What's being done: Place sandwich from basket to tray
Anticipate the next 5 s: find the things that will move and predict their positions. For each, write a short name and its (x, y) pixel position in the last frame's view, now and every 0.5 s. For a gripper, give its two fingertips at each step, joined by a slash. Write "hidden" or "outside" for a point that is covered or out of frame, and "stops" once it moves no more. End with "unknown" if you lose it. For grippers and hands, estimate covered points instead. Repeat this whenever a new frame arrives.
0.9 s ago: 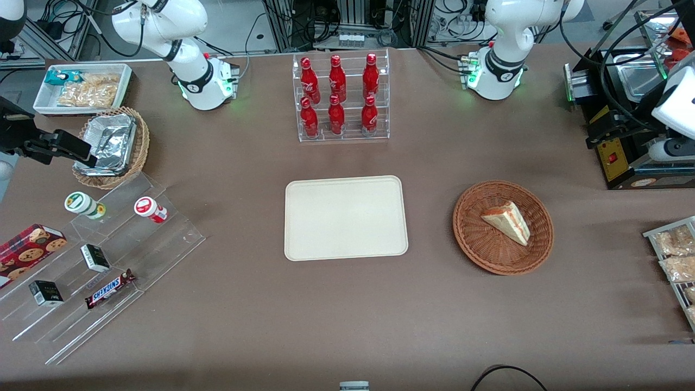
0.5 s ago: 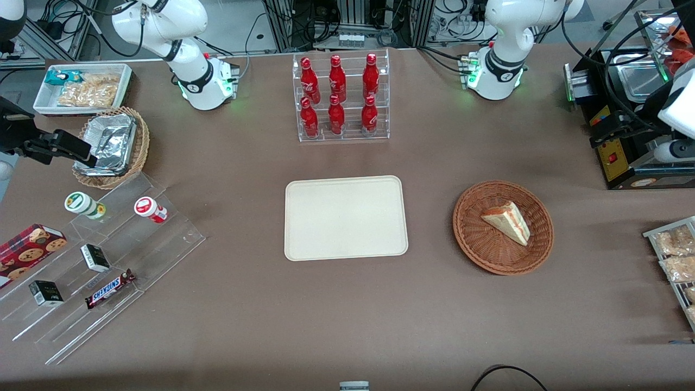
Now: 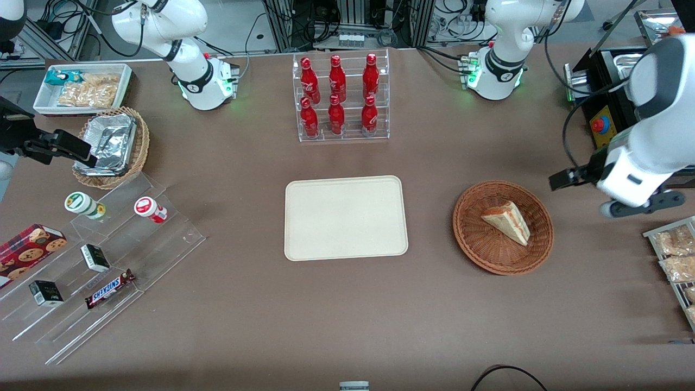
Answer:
wedge sandwich: (507, 222) (507, 222) (507, 222) (507, 222) (507, 222) (507, 222) (509, 223) (477, 223) (423, 221) (372, 219) (354, 213)
gripper: (554, 186)/(593, 177) (533, 209)/(561, 191) (515, 216)/(533, 192) (509, 217)/(523, 192) (502, 215)/(516, 191) (498, 224)/(512, 200) (501, 225)/(509, 210) (512, 207)/(516, 201) (423, 199)/(430, 195) (364, 205)/(369, 204) (349, 200)/(354, 200)

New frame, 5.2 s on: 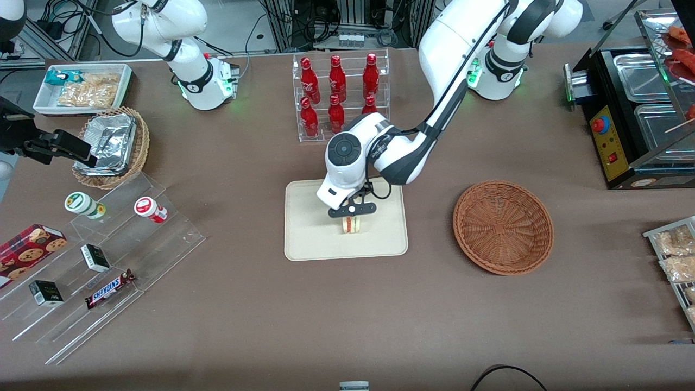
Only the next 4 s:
gripper: (348, 199)/(353, 199) (338, 200)/(352, 198) (353, 192)/(384, 186) (446, 177)/(484, 166) (532, 143)/(574, 137) (589, 128)/(634, 124) (589, 131)/(635, 128) (585, 139)/(632, 137) unknown

